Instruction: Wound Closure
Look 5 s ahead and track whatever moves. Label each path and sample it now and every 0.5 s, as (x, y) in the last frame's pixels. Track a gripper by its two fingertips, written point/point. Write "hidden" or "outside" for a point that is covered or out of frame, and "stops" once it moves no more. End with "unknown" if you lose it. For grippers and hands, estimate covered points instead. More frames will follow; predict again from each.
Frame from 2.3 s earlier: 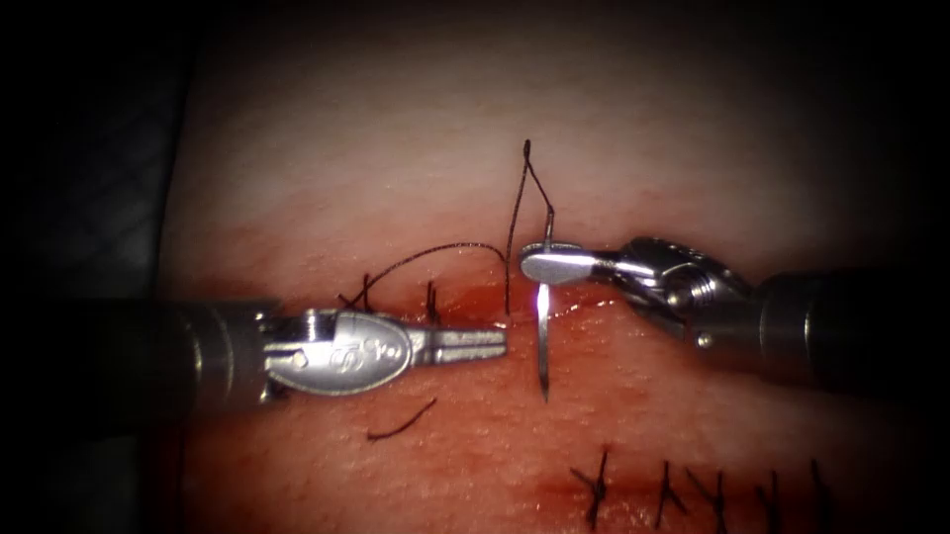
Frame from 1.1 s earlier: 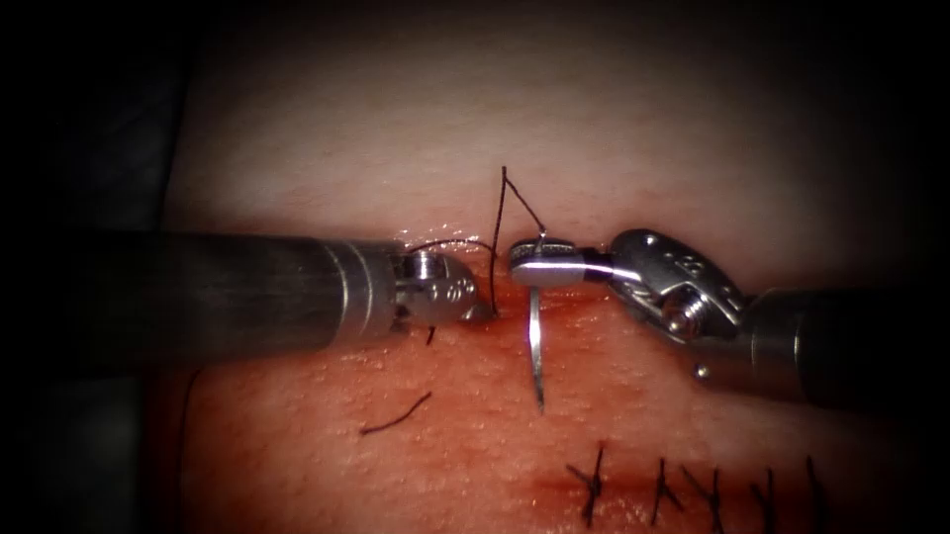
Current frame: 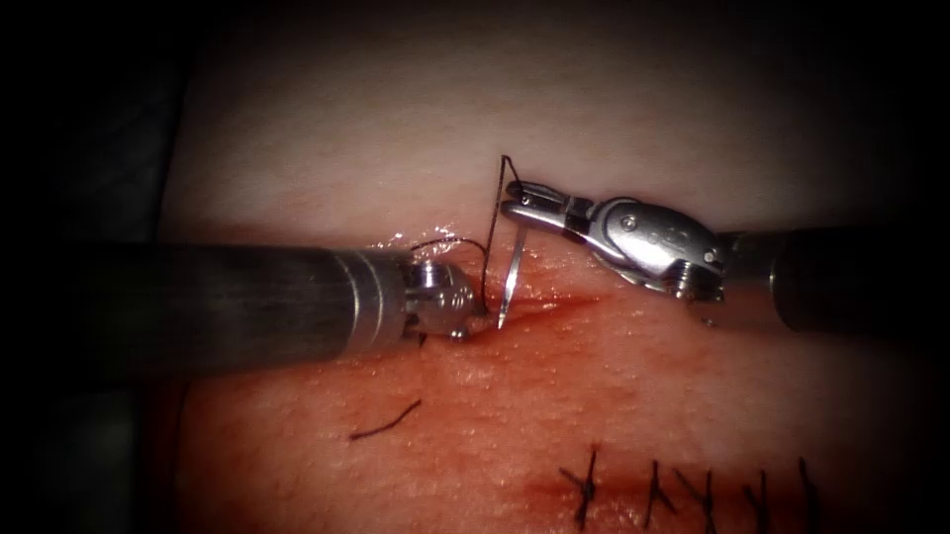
curved metal suture needle: (514, 261) (508, 276) (501, 292) (497, 288) (500, 272) (500, 275) (503, 277) (498, 280) (492, 291) (494, 297) (494, 305)
long black suture thread: (425, 251) (421, 256) (417, 261) (412, 262) (410, 261) (410, 261) (411, 261) (409, 261) (402, 264) stops
left gripper: (488, 319)/(482, 329) (487, 314)/(480, 326) (486, 305)/(477, 319) (491, 267)/(481, 291) (489, 373)/(489, 388) (507, 403)/(507, 417) (519, 405)/(519, 417) (514, 406)/(514, 418) (518, 407)/(518, 419) (513, 413)/(513, 424) (512, 415)/(512, 426)
right gripper: (508, 187)/(502, 208) (501, 216)/(495, 238) (494, 245)/(487, 268) (490, 240)/(482, 263) (487, 215)/(481, 234) (484, 211)/(480, 230) (484, 212)/(481, 230) (477, 216)/(474, 232) (459, 227)/(459, 240) (465, 245)/(466, 255) (464, 269)/(464, 278)

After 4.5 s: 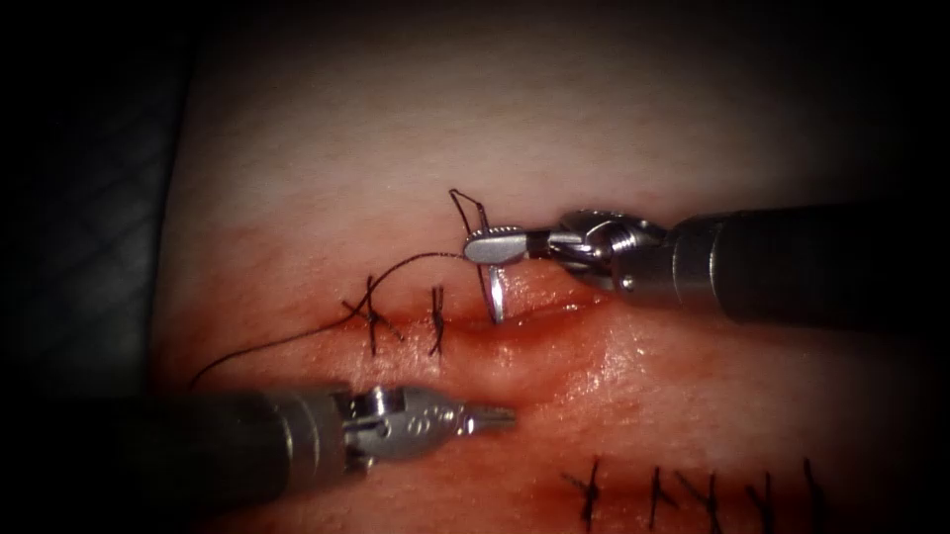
curved metal suture needle: (494, 297) (494, 304) (494, 311) (494, 319) (481, 319) (485, 303) (487, 298) (492, 291) (492, 296) (492, 305) (491, 313)
long black suture thread: (404, 268) (406, 270) (408, 271) (410, 273) (387, 279) (395, 268) (396, 269) (399, 270) (403, 277) (407, 285) (411, 294)
left gripper: (514, 412)/(514, 424) (512, 415)/(512, 426) (511, 417)/(511, 428) (509, 420)/(509, 430) (501, 411)/(501, 422) (499, 414)/(499, 425) (500, 418)/(500, 429) (500, 422)/(500, 432) (502, 426)/(502, 437) (503, 429)/(503, 441) (505, 433)/(505, 445)
right gripper: (465, 243)/(466, 254) (464, 268)/(465, 277) (463, 292)/(463, 300) (462, 316)/(462, 323) (470, 268)/(463, 306) (476, 234)/(475, 285) (467, 216)/(468, 262) (458, 230)/(455, 249) (459, 250)/(456, 262) (462, 272)/(460, 282) (466, 294)/(465, 301)

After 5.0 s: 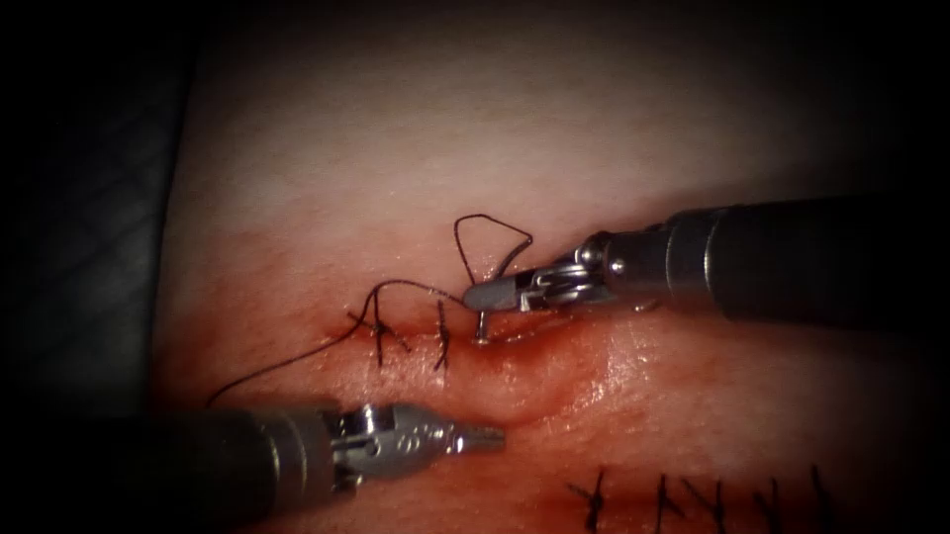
curved metal suture needle: (491, 313) (485, 306) (479, 298) (476, 291) (491, 283) (506, 276) (503, 286) (503, 307) (506, 330) (508, 348) (508, 362)
long black suture thread: (411, 294) (405, 292) (398, 291) (395, 290) (404, 293) (412, 296) (412, 296) (415, 302) (420, 313) (423, 324) (424, 333)
left gripper: (505, 433)/(505, 445) (500, 430)/(500, 442) (496, 428)/(496, 440) (493, 426)/(493, 438) (494, 426)/(494, 438) (494, 426)/(494, 438) (496, 428)/(496, 440) (501, 433)/(501, 445) (504, 441)/(504, 452) (506, 451)/(506, 462) (506, 458)/(506, 470)
right gripper: (466, 294)/(465, 301) (459, 266)/(462, 288) (451, 238)/(459, 276) (448, 219)/(459, 266) (463, 240)/(469, 269) (478, 261)/(479, 272) (475, 276)/(475, 283) (473, 297)/(474, 304) (474, 319)/(476, 326) (477, 335)/(478, 342) (479, 346)/(480, 354)

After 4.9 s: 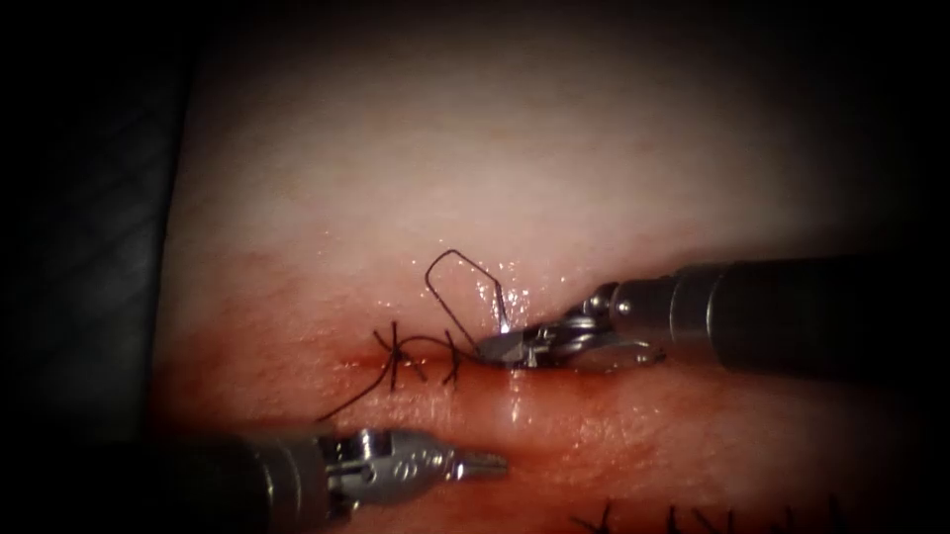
curved metal suture needle: (509, 360) (505, 370) (500, 380) (497, 376) (496, 351) (496, 326) (502, 340) (502, 374) (487, 427) (433, 358) (379, 288)
long black suture thread: (425, 334) (421, 329) (417, 323) (414, 317) (414, 309) (414, 301) (417, 306) (422, 320) (417, 341) (395, 328) (373, 316)
left gripper: (508, 460)/(508, 472) (500, 451)/(500, 463) (493, 442)/(492, 453) (494, 422)/(494, 443) (507, 388)/(511, 429) (521, 353)/(528, 415) (528, 368)/(533, 392) (523, 381)/(529, 401) (500, 424)/(503, 436) (425, 385)/(428, 414) (349, 346)/(352, 392)
right gripper: (479, 346)/(481, 353) (476, 347)/(475, 358) (473, 349)/(468, 363) (497, 331)/(493, 348) (564, 282)/(563, 303) (631, 233)/(634, 258) (603, 258)/(606, 289) (567, 307)/(570, 353) (536, 363)/(540, 436) (525, 362)/(529, 437) (514, 361)/(517, 437)

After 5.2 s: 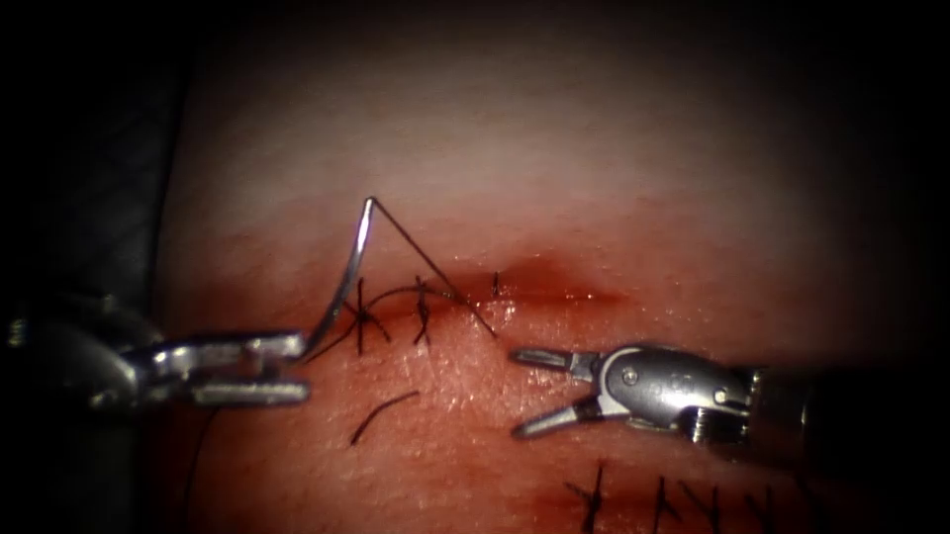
curved metal suture needle: (347, 282) (371, 366) (376, 393) (407, 417) (349, 391) (307, 354) (272, 301) (224, 266) (200, 254) (197, 251) (189, 244)
long black suture thread: (364, 313) (355, 332) (353, 334) (398, 332) (401, 339) (389, 323) (378, 316) (354, 313) (340, 315) (343, 325) (344, 336)
left gripper: (304, 344)/(309, 393) (335, 463)/(341, 501) (346, 488)/(352, 524) (386, 512)/(389, 532) (325, 480)/(330, 508) (281, 433)/(286, 462) (248, 374)/(253, 402) (203, 332)/(207, 359) (179, 317)/(184, 344) (175, 312)/(181, 339) (167, 304)/(173, 330)
right gripper: (511, 355)/(514, 433) (508, 335)/(509, 412) (482, 317)/(477, 349) (477, 424)/(475, 436) (486, 400)/(489, 465) (483, 372)/(484, 414) (461, 453)/(461, 464) (468, 440)/(475, 495) outside outside outside

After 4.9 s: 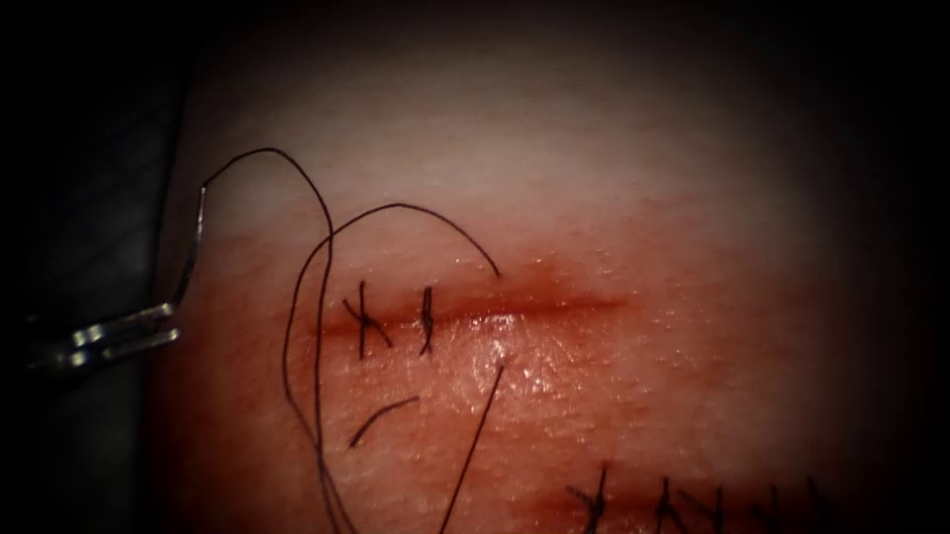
curved metal suture needle: (194, 248) (167, 229) (139, 209) (127, 197) (126, 189) (125, 181) (128, 183) (134, 185) (139, 187) stops
long black suture thread: (346, 334) (335, 343) (325, 352) (315, 345) (306, 326) (297, 307) (299, 305) (318, 309) (342, 326) (336, 343) (332, 353)
left gripper: (172, 309)/(178, 335) (147, 285)/(153, 311) (123, 262)/(129, 286) (113, 246)/(119, 270) (113, 237)/(119, 260) (113, 227)/(119, 251) (118, 229)/(123, 253) (124, 232)/(129, 255) (128, 235)/(135, 257) stops
right gripper: outside outside (484, 513)/(484, 525) (489, 466)/(494, 493) (498, 388)/(511, 438) (506, 310)/(528, 384) (501, 382)/(511, 418) (475, 469)/(478, 476) (442, 532)/(445, 532) outside outside

